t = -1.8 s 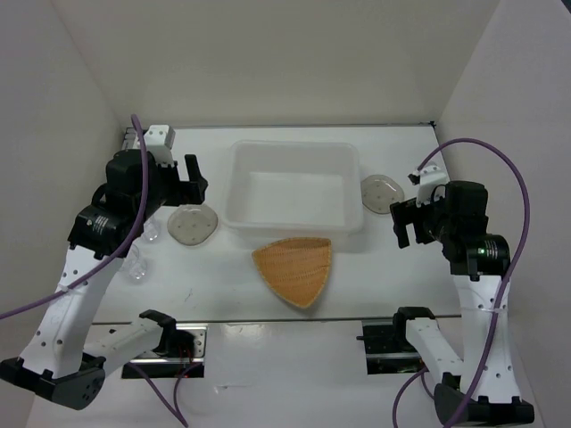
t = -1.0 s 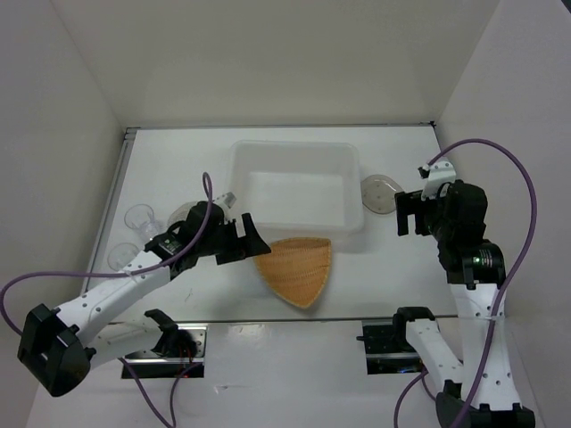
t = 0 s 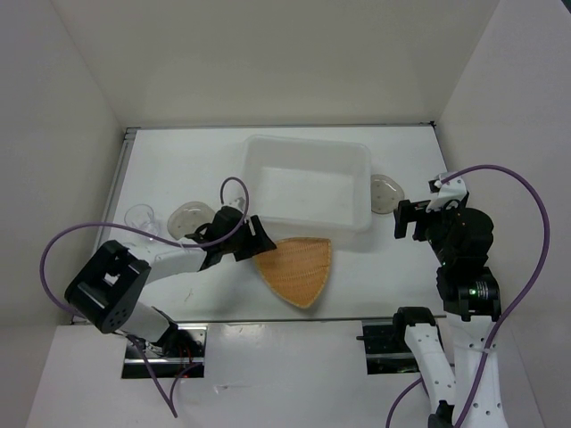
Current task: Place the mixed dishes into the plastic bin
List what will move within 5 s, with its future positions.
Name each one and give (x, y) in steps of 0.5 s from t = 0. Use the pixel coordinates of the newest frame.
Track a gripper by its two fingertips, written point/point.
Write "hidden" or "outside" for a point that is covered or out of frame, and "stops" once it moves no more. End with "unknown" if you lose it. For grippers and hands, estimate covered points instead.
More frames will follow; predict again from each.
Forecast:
white plastic bin: (306, 185) (309, 185) (310, 185) (309, 185) (307, 186) (306, 186) (306, 186) (307, 186) (297, 186) (286, 186) (282, 185)
orange triangular woven tray: (295, 269) (297, 269) (299, 270) (302, 275) (310, 270) (318, 208) (323, 168) (327, 184) (316, 186) (302, 187) (299, 187)
robot's left gripper: (258, 254)/(275, 247) (262, 253)/(274, 249) (260, 258)/(276, 254) (267, 261)/(267, 261) (263, 265)/(263, 265) (281, 191)/(281, 191) (287, 171)/(287, 171) (297, 176)/(297, 176) (278, 191)/(295, 178) (243, 192)/(262, 177) (252, 144)/(276, 134)
robot's right gripper: (396, 209)/(432, 203) (395, 209)/(432, 203) (398, 210)/(435, 204) (399, 209)/(436, 204) (400, 210)/(437, 205) (401, 210)/(439, 206) (403, 210)/(442, 206) (403, 210)/(442, 206) (404, 210)/(442, 206) (399, 203)/(435, 201) (398, 170)/(430, 172)

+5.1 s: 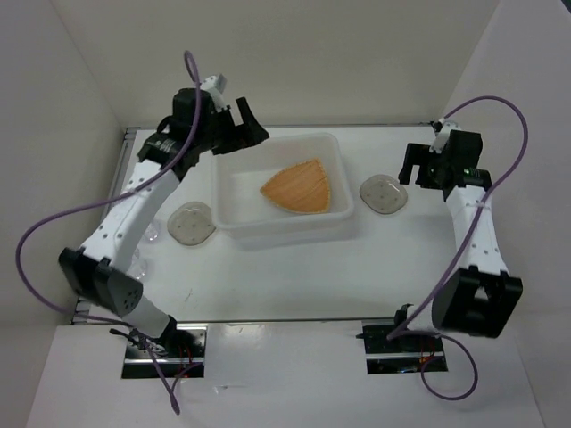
small smoky transparent plate: (384, 193) (384, 193) (383, 193) (381, 192) (379, 170) (359, 127) (316, 179) (306, 190) stops
robot's left gripper: (240, 141)/(266, 134) (184, 185)/(215, 179) (182, 199)/(212, 190) (184, 199)/(214, 189) (184, 202)/(213, 192) (182, 202)/(211, 192) (169, 213)/(198, 201) (178, 226)/(208, 214) (173, 231)/(200, 217) (173, 240)/(197, 224) (181, 248)/(201, 232)
robot's right gripper: (400, 176)/(430, 179) (409, 192)/(432, 201) (399, 194)/(416, 202) (395, 196)/(396, 196) (415, 169)/(415, 169) (351, 131)/(351, 131) (328, 174)/(328, 174) (309, 178)/(331, 163) (358, 187)/(387, 173) (379, 210)/(411, 199) (378, 211)/(410, 201)

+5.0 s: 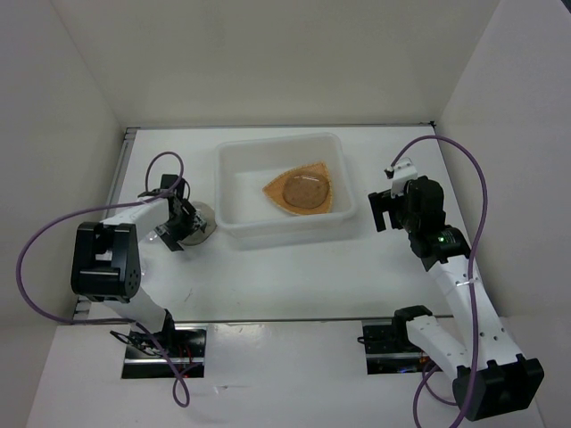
small smoky transparent plate: (192, 224) (204, 219) (207, 214) (185, 164) (260, 132) (313, 162) (313, 182) (307, 188) stops
robot's left gripper: (182, 248)/(201, 232) (191, 242)/(196, 238) (191, 229)/(191, 229) (167, 182)/(167, 182) (240, 142)/(240, 142) (294, 171)/(294, 171) (292, 187)/(292, 187) (272, 192)/(289, 186) (147, 157)/(172, 136) (137, 214)/(162, 196) (152, 217)/(163, 210)

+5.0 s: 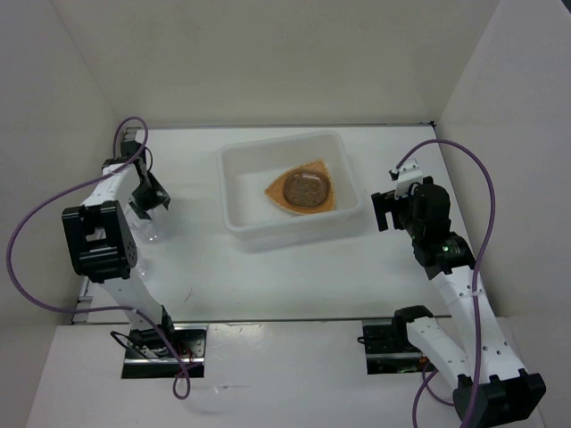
clear plastic cup: (145, 222) (167, 193) (244, 152) (249, 169) (247, 175) stops
clear plastic cup: (128, 263) (128, 263) (128, 263) (128, 263) (128, 263) (128, 263) (128, 263) (130, 261) (139, 253) (217, 142) (245, 192)
robot's left gripper: (150, 218)/(165, 209) (159, 165)/(159, 165) (257, 138)/(257, 138) (263, 171)/(263, 171) (250, 170)/(266, 174) (160, 194)/(191, 185) (127, 248)/(155, 230) (133, 250)/(155, 233) (146, 242)/(146, 242) (221, 131)/(221, 131) (258, 197)/(258, 197)

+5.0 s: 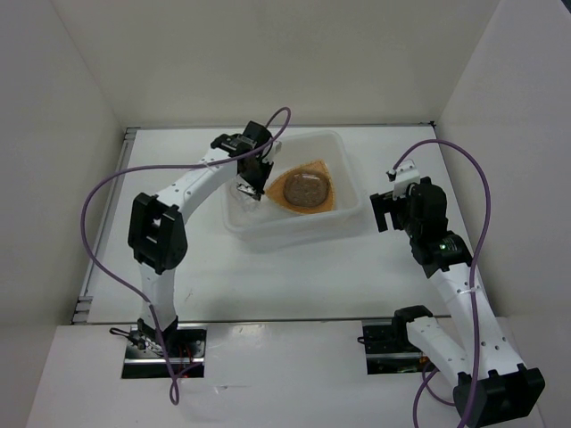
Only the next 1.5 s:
robot's left gripper: (258, 198)/(258, 198) (257, 205)/(262, 206) (239, 152)/(268, 158) (156, 180)/(192, 180)

